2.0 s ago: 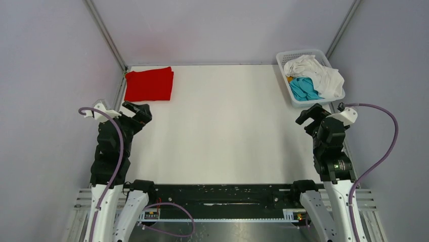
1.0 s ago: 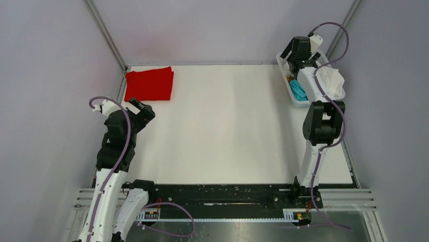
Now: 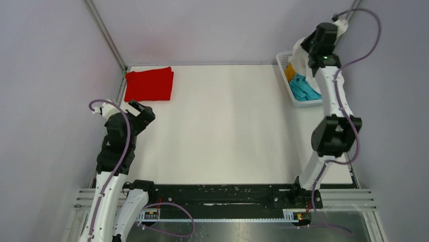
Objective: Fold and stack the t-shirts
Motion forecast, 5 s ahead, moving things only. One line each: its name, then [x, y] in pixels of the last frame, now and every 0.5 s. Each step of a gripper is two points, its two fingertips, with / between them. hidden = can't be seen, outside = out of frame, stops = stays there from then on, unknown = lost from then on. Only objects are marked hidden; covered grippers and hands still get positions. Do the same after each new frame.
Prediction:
white t-shirt: [313, 67] [259, 62] [214, 129] [228, 139] [228, 140] [228, 139] [228, 133] [225, 115] [217, 125] [213, 137] [213, 139]
robot's left gripper: [134, 121]/[150, 108] [143, 122]/[158, 111] [146, 126]/[160, 113] [164, 140]/[179, 129] [186, 137]/[201, 130] [210, 129]/[216, 127] [212, 111]/[212, 111] [175, 87]/[175, 87] [173, 89]/[174, 89] [180, 100]/[199, 96] [188, 140]/[205, 137]
robot's right gripper: [306, 40]/[306, 40] [263, 24]/[263, 24] [246, 81]/[247, 81] [274, 117]/[291, 125] [268, 124]/[285, 131] [263, 117]/[274, 123] [266, 109]/[266, 109] [287, 96]/[287, 96] [283, 109]/[283, 109] [267, 141]/[283, 148] [266, 130]/[282, 136]

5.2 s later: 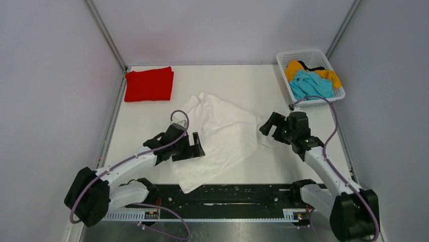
white t-shirt: [213, 139] [214, 133] [214, 125] [214, 125] [214, 125] [215, 125] [213, 122] [214, 122] [223, 120] [223, 129] [217, 142]
robot's left gripper: [187, 157]/[204, 154] [192, 131]/[209, 126] [175, 128]/[192, 121] [159, 158]/[174, 149] [172, 143]/[172, 143] [171, 139]/[171, 138] [163, 120]/[163, 120] [152, 109]/[152, 109] [117, 82]/[118, 82] [71, 100]/[72, 99] [107, 73]/[108, 73]
robot's right gripper: [260, 129]/[275, 135] [238, 140]/[254, 142] [243, 135]/[260, 135] [257, 146]/[275, 148] [257, 149]/[276, 151] [250, 156]/[264, 157] [250, 154]/[255, 154] [268, 149]/[268, 149] [314, 101]/[314, 101] [377, 95]/[377, 95] [319, 78]/[319, 78]

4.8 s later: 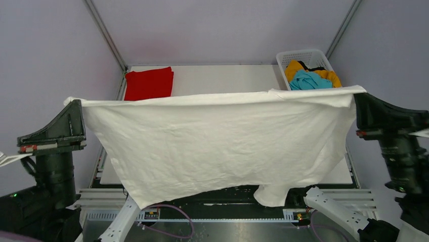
white t-shirt: [218, 142] [216, 142] [220, 139] [222, 136] [224, 134] [232, 131] [231, 133] [230, 136] [229, 139] [230, 135] [231, 131]
robot's left gripper: [77, 95]/[77, 95] [155, 86]/[163, 80] [161, 101]/[177, 92] [174, 132]/[189, 123] [188, 119]/[202, 109] [202, 109]/[217, 101] [187, 133]/[203, 126] [177, 152]/[194, 144] [186, 109]/[200, 99] [194, 97]/[206, 86] [204, 86]/[214, 74]
robot's right gripper: [356, 86]/[356, 86] [277, 89]/[280, 89] [258, 98]/[277, 98] [242, 122]/[258, 126] [249, 121]/[263, 130] [257, 120]/[269, 131] [263, 132]/[276, 144] [269, 131]/[284, 141] [245, 97]/[259, 105] [239, 98]/[252, 107] [247, 92]/[258, 102]

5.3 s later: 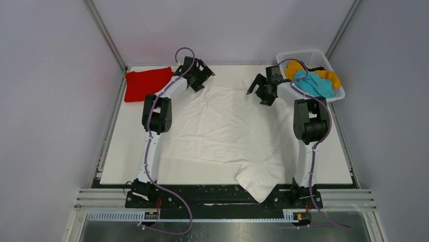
robot's left gripper: [204, 86]/[214, 74] [181, 104]/[195, 94] [176, 131]/[191, 121] [158, 144]/[174, 132] [153, 160]/[163, 151] [158, 154]/[162, 150] [160, 153]/[160, 152] [159, 153]/[159, 153] [158, 153]/[159, 152] [157, 162]/[157, 162] [157, 157]/[157, 157]
robot's right gripper: [248, 93]/[261, 102] [259, 126]/[275, 132] [258, 123]/[274, 130] [262, 124]/[279, 130] [272, 129]/[289, 137] [274, 130]/[292, 138] [270, 136]/[288, 143] [253, 182]/[268, 179] [259, 191]/[260, 191] [264, 201]/[264, 201] [263, 182]/[263, 182]

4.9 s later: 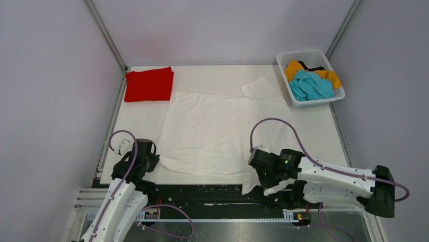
white t-shirt: [231, 136] [231, 132] [232, 126] [233, 123] [233, 123] [233, 123] [232, 134] [232, 144] [232, 146] stops
robot's left gripper: [156, 159]/[157, 159] [159, 144]/[159, 143] [160, 133]/[161, 133] [160, 126]/[163, 122] [163, 120]/[175, 106] [178, 130]/[191, 118] [177, 144]/[190, 132] [176, 156]/[188, 143] [175, 163]/[187, 150] [166, 149]/[180, 136] [155, 122]/[167, 113]
robot's right gripper: [264, 187]/[264, 187] [270, 156]/[270, 156] [271, 136]/[271, 136] [270, 119]/[271, 119] [256, 115]/[274, 115] [240, 136]/[256, 139] [243, 150]/[259, 153] [246, 157]/[262, 160] [247, 158]/[264, 161] [248, 149]/[265, 150] [250, 146]/[268, 147]

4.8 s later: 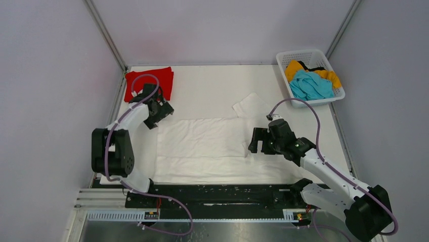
white t-shirt: [231, 148] [231, 148] [231, 148] [231, 148] [231, 148] [231, 148] [231, 148] [231, 148] [231, 148] [230, 153] [228, 158]
robot's left gripper: [157, 125]/[171, 114] [158, 123]/[166, 118] [161, 124]/[161, 124] [160, 123]/[161, 122] [162, 123]/[162, 122] [162, 123]/[163, 123] [163, 123]/[163, 123] [163, 123]/[163, 122] [162, 124]/[163, 124] [160, 132]/[161, 132] [156, 139]/[157, 139]
robot's right gripper: [249, 148]/[266, 148] [253, 147]/[271, 146] [255, 146]/[274, 146] [261, 107]/[280, 107] [248, 85]/[265, 87] [243, 89]/[258, 92] [245, 95]/[256, 97] [254, 94]/[254, 94] [260, 105]/[260, 105] [267, 126]/[267, 126] [276, 142]/[276, 142]

